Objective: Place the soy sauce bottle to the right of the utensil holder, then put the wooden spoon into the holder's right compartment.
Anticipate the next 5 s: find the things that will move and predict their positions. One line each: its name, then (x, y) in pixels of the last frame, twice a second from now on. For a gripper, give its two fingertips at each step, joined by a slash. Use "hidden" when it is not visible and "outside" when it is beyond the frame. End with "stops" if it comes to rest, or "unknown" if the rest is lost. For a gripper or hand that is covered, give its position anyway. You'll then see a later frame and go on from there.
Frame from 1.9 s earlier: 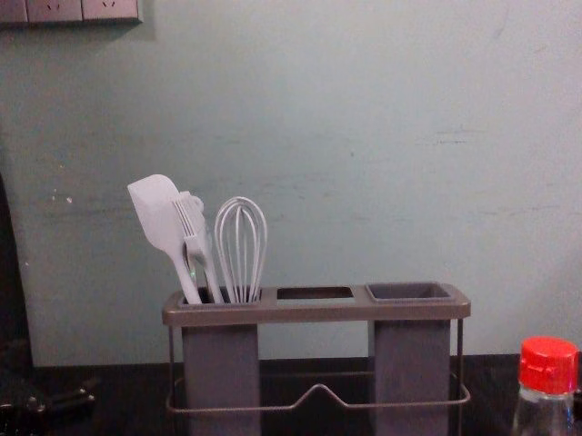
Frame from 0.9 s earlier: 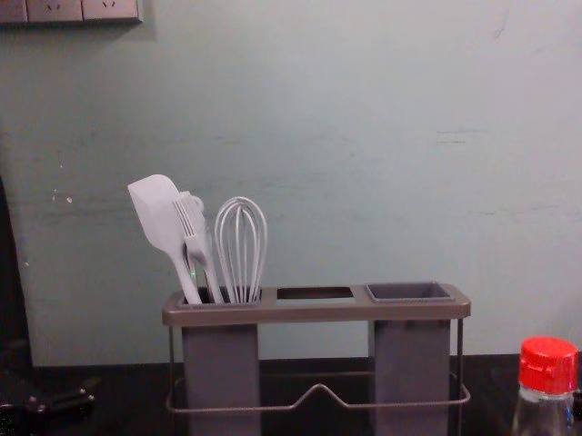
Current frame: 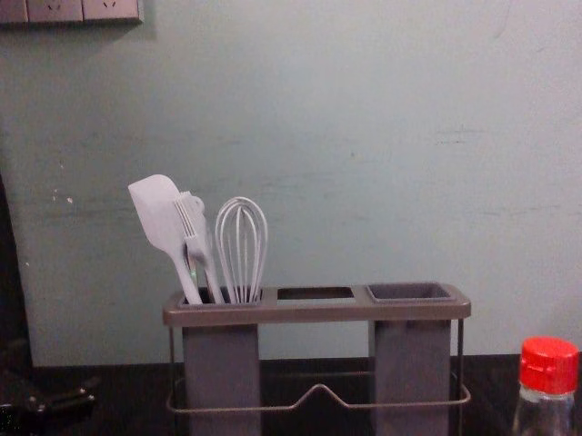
soy sauce bottle with red cap: (545, 409) (545, 409) (545, 409) (545, 409) (545, 409) (550, 398) (557, 385) (559, 373) (538, 367) (520, 361) (513, 367)
robot's right gripper: outside outside outside (516, 406)/(564, 357) (486, 394)/(528, 358) (520, 358)/(540, 341) (568, 320)/outside (540, 289)/(561, 284) (517, 278)/(538, 273) (503, 277)/(524, 272) (500, 278)/(521, 274)

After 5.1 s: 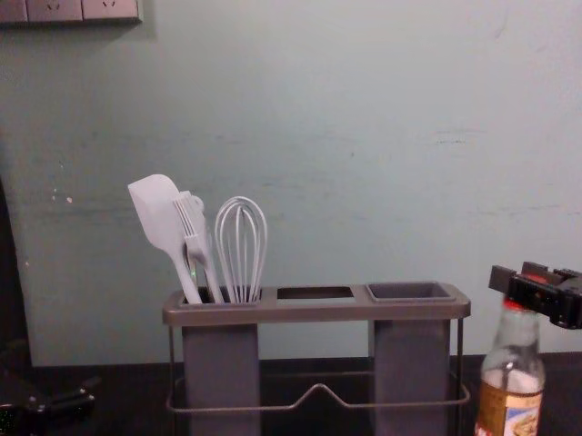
robot's right gripper: (497, 278)/(523, 273) (491, 270)/(541, 263) (507, 228)/(564, 219) (464, 199)/(516, 177) outside/(436, 406) outside outside outside outside outside outside

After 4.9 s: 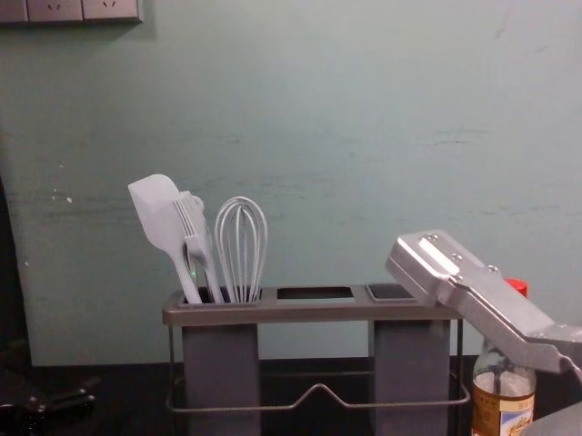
wooden spoon: hidden hidden hidden hidden (375, 404) (469, 283) (523, 212) (528, 202) (508, 167) (422, 114) (400, 112)
robot's right gripper: outside outside outside outside outside/(377, 401) (382, 200)/(452, 172) (454, 118)/(532, 101) (450, 119)/(527, 101) (434, 88)/(506, 74) (359, 48)/(415, 36) (345, 52)/(395, 39)

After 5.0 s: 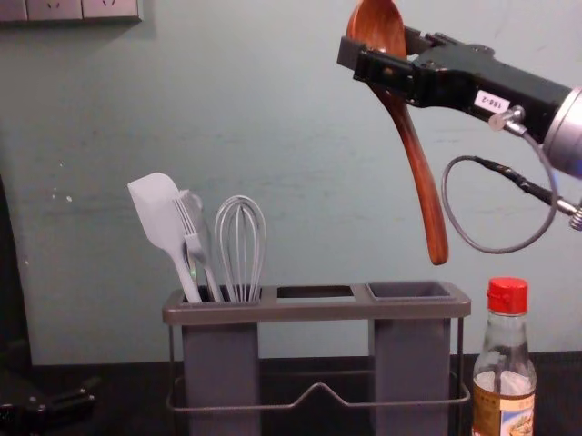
wooden spoon: (400, 112) (390, 139) (383, 176) (384, 218) (390, 242) (389, 269) (383, 297) stops
robot's right gripper: (345, 52)/(395, 39) (327, 76)/(378, 61) (332, 114)/(384, 99) (338, 184)/(391, 166) (345, 200)/(398, 182) (344, 197)/(409, 177) (350, 175)/(417, 157) (455, 57)/(536, 46) (554, 90)/outside (561, 184)/outside (574, 278)/outside

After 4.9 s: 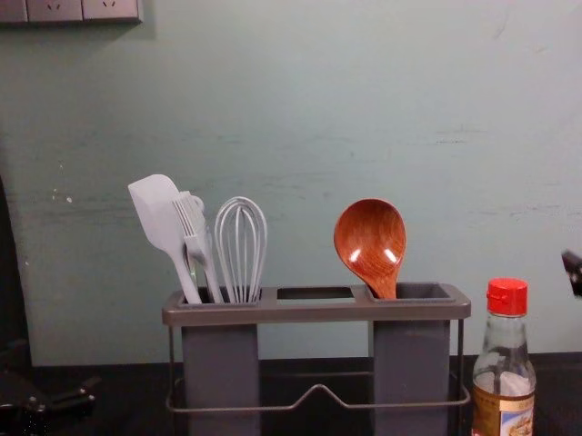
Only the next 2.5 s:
robot's right gripper: (569, 259)/outside outside outside outside stops

